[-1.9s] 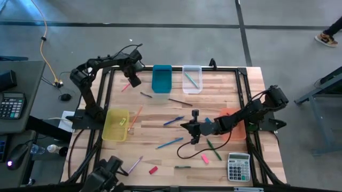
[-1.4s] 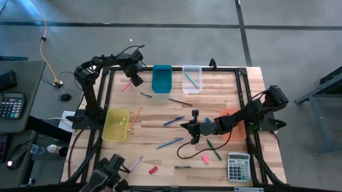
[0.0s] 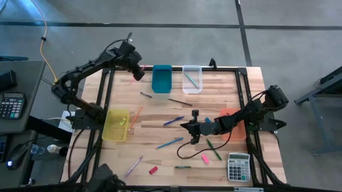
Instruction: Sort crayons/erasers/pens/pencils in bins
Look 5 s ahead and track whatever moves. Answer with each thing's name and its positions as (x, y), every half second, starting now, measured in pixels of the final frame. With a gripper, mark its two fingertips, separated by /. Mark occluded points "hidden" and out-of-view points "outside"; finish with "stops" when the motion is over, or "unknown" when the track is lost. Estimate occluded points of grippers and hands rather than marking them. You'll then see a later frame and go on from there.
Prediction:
pink pen: (138, 75) (137, 78) (135, 82) (133, 84) (133, 84) (133, 84) (133, 84) (135, 82) (132, 79) (130, 77) (129, 76)
robot's left gripper: (141, 70)/(141, 70) (161, 65)/(161, 65) (143, 72)/(143, 72) (134, 81)/(135, 82) (134, 81)/(136, 83) (135, 81)/(137, 82) (135, 81)/(136, 83) (135, 81)/(135, 81) (137, 75)/(137, 75) (150, 73)/(150, 73) (136, 71)/(136, 72)

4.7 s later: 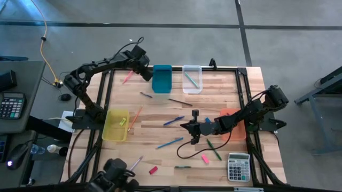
pink pen: (129, 76) (128, 77) (128, 77) (128, 77) (128, 75) (129, 74) (137, 74) (151, 76) (165, 77) (163, 76) (162, 81)
robot's left gripper: (146, 72)/(146, 72) (133, 70)/(134, 71) (129, 71)/(132, 74) (129, 71)/(132, 74) (129, 73)/(132, 76) (130, 75)/(130, 75) (140, 70)/(140, 70) (165, 72)/(165, 73) (165, 77)/(166, 77) (163, 74)/(164, 75) (161, 70)/(162, 71)

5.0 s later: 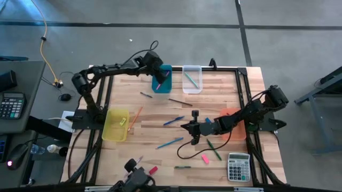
robot's left gripper: (161, 70)/(162, 71) (161, 72)/(161, 73) (154, 87)/(154, 87) (152, 97)/(152, 97) (152, 97)/(152, 97) (152, 95)/(152, 95) (152, 96)/(152, 96) (152, 96)/(152, 96) (153, 96)/(153, 96) stops
robot's right gripper: (181, 126)/(181, 126) (186, 125)/(186, 125) (190, 123)/(190, 123) (196, 123)/(196, 123) (201, 123)/(201, 119) (198, 123)/(198, 117) (198, 125)/(197, 118) (197, 126)/(196, 119) (197, 127)/(196, 120) (198, 128)/(197, 121) (198, 129)/(197, 124)

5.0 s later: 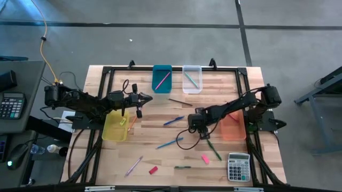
robot's right gripper: (198, 129)/(197, 124) (199, 128)/(199, 126) (199, 125)/(199, 125) (204, 124)/(204, 123) (218, 120)/(218, 119) (232, 120)/(233, 120) (231, 120)/(231, 119) (230, 118)/(231, 117) (230, 117)/(230, 117) (229, 122)/(231, 121) (236, 123)/(239, 120)

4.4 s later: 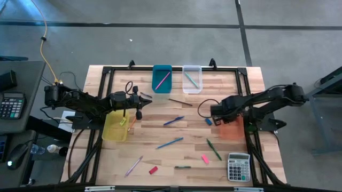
robot's left gripper: (152, 102)/(152, 102) (153, 102)/(153, 102) (157, 109)/(157, 109) (155, 127)/(155, 127) (150, 151)/(150, 151) (154, 167)/(155, 171) (154, 167)/(155, 175) (149, 166)/(151, 173) (148, 170)/(148, 172) (145, 159)/(145, 161) (127, 134)/(127, 136)
robot's right gripper: (228, 121)/(229, 121) (234, 125)/(238, 122) (212, 116)/(212, 116) (194, 120)/(194, 120) (194, 124)/(194, 124) (194, 126)/(194, 126) (195, 130)/(195, 130) stops

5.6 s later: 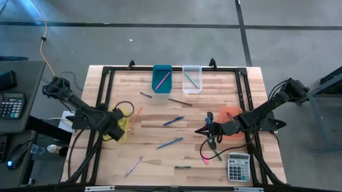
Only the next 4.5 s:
robot's left gripper: (112, 119)/(112, 120) (114, 119)/(115, 120) (117, 116)/(118, 117) (118, 115)/(119, 116) (119, 115)/(121, 118) (125, 116)/(126, 119) (146, 128)/(146, 128) (159, 143)/(158, 145) (162, 145)/(162, 150) (161, 146)/(160, 151)

